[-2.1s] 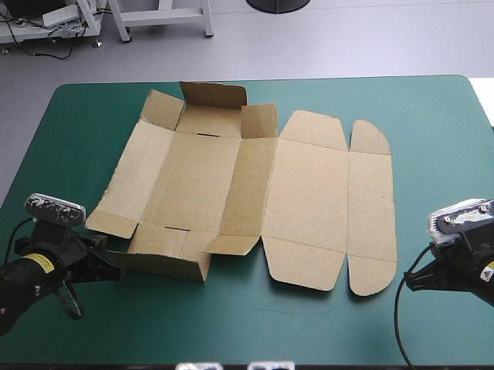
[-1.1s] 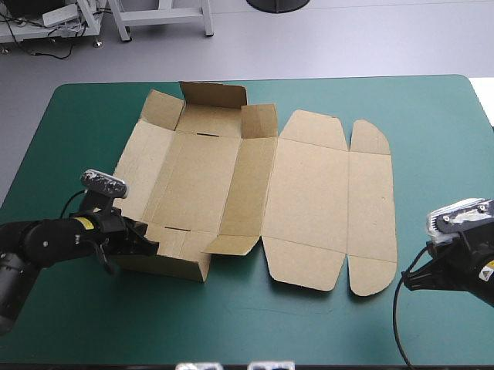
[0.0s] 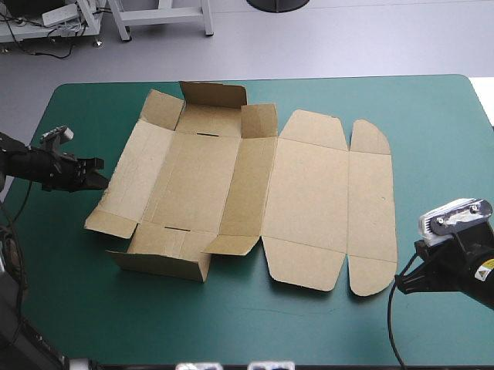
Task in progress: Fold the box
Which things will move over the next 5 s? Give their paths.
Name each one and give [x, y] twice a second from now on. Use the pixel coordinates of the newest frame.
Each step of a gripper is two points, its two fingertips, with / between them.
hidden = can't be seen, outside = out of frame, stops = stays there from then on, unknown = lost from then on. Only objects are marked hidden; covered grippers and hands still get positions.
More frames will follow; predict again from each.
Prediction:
brown cardboard box: [249, 190] [249, 190] [249, 190] [251, 189] [251, 180] [252, 173] [254, 199] [255, 224] [256, 248] [240, 249] [238, 250]
left gripper: [109, 182]/[107, 186] [115, 192]/[94, 204] [126, 183]/[109, 194] [146, 183]/[141, 186] [147, 170]/[142, 172] [148, 157]/[144, 160] [166, 162]/[162, 161] [183, 167]/[181, 163] [199, 170]/[198, 164] [198, 151]/[197, 143] [202, 153]/[202, 145]
right gripper: [419, 251]/[421, 245] [418, 251]/[420, 245] [414, 251]/[416, 245] [414, 251]/[415, 245] [413, 250]/[415, 245] [413, 249]/[415, 243] [419, 225]/[420, 219] [425, 201]/[426, 195] [429, 177]/[431, 171] [414, 154]/[416, 148] [395, 144]/[396, 138]

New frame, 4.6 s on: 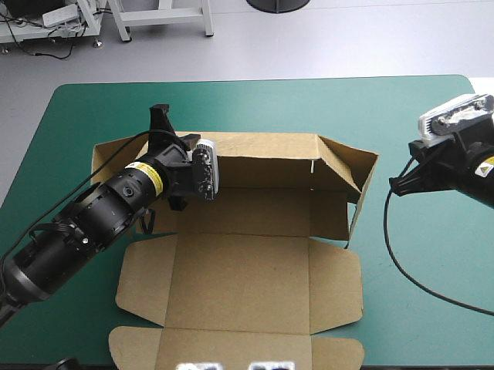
left gripper: [198, 149]/[197, 140] [202, 154]/[202, 145] [206, 154]/[206, 146] [206, 153]/[206, 144] [206, 153]/[206, 145] [206, 154]/[206, 145] stops
right gripper: [413, 151]/[415, 146] [393, 143]/[394, 137] [365, 124]/[366, 119] [350, 127]/[351, 122] [338, 148]/[338, 143] [326, 170]/[326, 166] [323, 180]/[323, 176] [327, 183]/[328, 178] [332, 184]/[335, 177] [330, 188]/[337, 176] [320, 195]/[334, 174]

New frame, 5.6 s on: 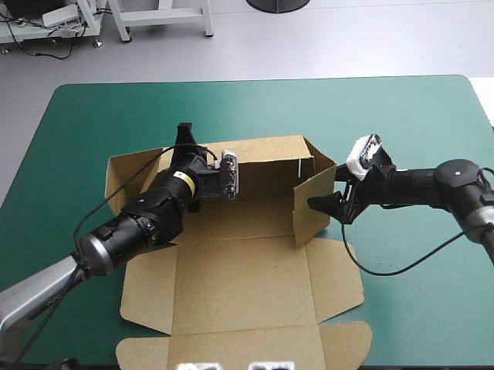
brown cardboard box: [238, 254] [238, 254] [238, 254] [239, 254] [241, 254] [242, 254] [242, 252] [247, 259] [251, 261] [254, 262] [261, 260]
left gripper: [207, 157]/[207, 149] [207, 157]/[207, 148] [207, 156]/[207, 148] [207, 156]/[207, 148] [209, 156]/[209, 148] [211, 157]/[211, 148] [208, 157]/[208, 149] [227, 196]/[232, 160] [223, 198]/[219, 163] [216, 194]/[200, 164] [183, 188]/[169, 154]
right gripper: [308, 202]/[330, 173] [294, 198]/[319, 173] [290, 193]/[313, 171] [290, 199]/[313, 178] [293, 185]/[314, 170] [296, 180]/[313, 170] [300, 176]/[311, 170] [295, 177]/[305, 172] [294, 177]/[304, 172] [294, 177]/[304, 171] [299, 173]/[308, 168]

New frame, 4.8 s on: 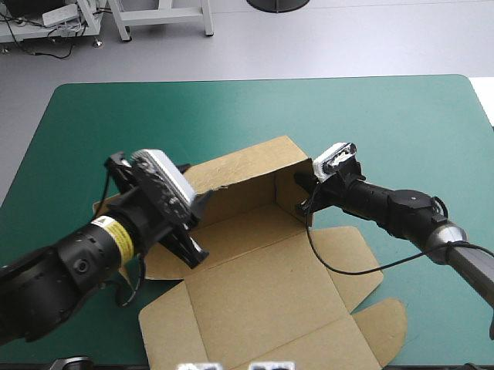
brown cardboard box: [256, 262] [268, 257] [283, 257] [295, 254] [297, 247] [296, 246] [296, 247] [296, 247] [294, 239] [303, 189] [308, 158]
left gripper: [211, 192]/[189, 165] [149, 184]/[146, 142] [116, 150]/[114, 130] [98, 130]/[97, 124] [102, 130]/[101, 124] [103, 129]/[103, 123] [103, 129]/[103, 123] [104, 129]/[103, 123] [105, 130]/[104, 124] [94, 130]/[93, 124] [134, 140]/[133, 135]
right gripper: [294, 177]/[303, 171] [305, 168]/[313, 164] [322, 169]/[330, 164] [328, 162]/[336, 158] [318, 153]/[327, 149] [315, 149]/[329, 144] [320, 160]/[341, 152] [321, 178]/[342, 168] [319, 171]/[332, 164] [351, 120]/[360, 116] [376, 88]/[383, 85]

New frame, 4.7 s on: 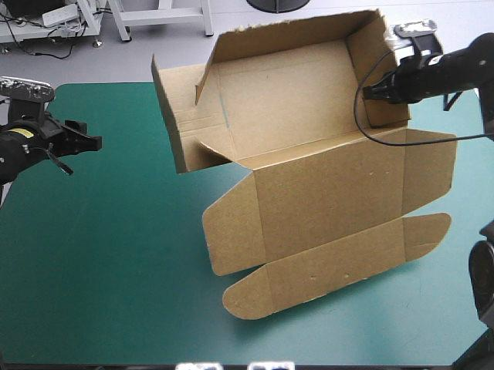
brown cardboard box: [310, 160] [306, 157] [311, 163] [307, 166] [303, 162] [289, 159] [268, 154] [261, 154] [249, 151] [241, 167] [243, 208]
left gripper: [86, 130]/[86, 124] [165, 147]/[164, 142] [175, 120]/[174, 116] [195, 120]/[194, 115] [203, 116]/[202, 111] [203, 127]/[202, 121] [194, 116]/[192, 109] [197, 115]/[195, 108] [196, 112]/[190, 98] [186, 120]/[178, 105] [183, 149]/[171, 139]
right gripper: [373, 92]/[381, 89] [377, 85]/[385, 83] [371, 91]/[379, 89] [350, 93]/[357, 91] [344, 92]/[351, 89] [330, 92]/[337, 89] [315, 90]/[323, 89] [309, 92]/[317, 91] [307, 95]/[315, 94] [302, 111]/[310, 109] [300, 139]/[308, 137]

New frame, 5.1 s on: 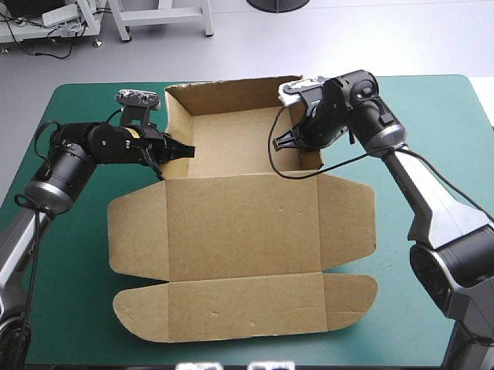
brown cardboard box: [243, 214] [248, 251] [260, 260] [262, 262] [262, 264] stops
left gripper: [183, 153]/[170, 143] [185, 186]/[171, 180] [197, 196]/[182, 191] [204, 197]/[191, 193] [206, 199]/[194, 196] [207, 200]/[194, 197] [209, 209]/[192, 203] [213, 213]/[184, 205] [202, 186]/[177, 182] [171, 159]/[149, 158] [101, 162]/[79, 161]
right gripper: [299, 143]/[308, 141] [306, 187]/[315, 184] [323, 203]/[333, 200] [322, 205]/[331, 202] [319, 207]/[328, 204] [319, 207]/[328, 204] [312, 212]/[330, 205] [304, 209]/[336, 195] [313, 194]/[339, 180] [318, 186]/[342, 172] [322, 191]/[347, 177]

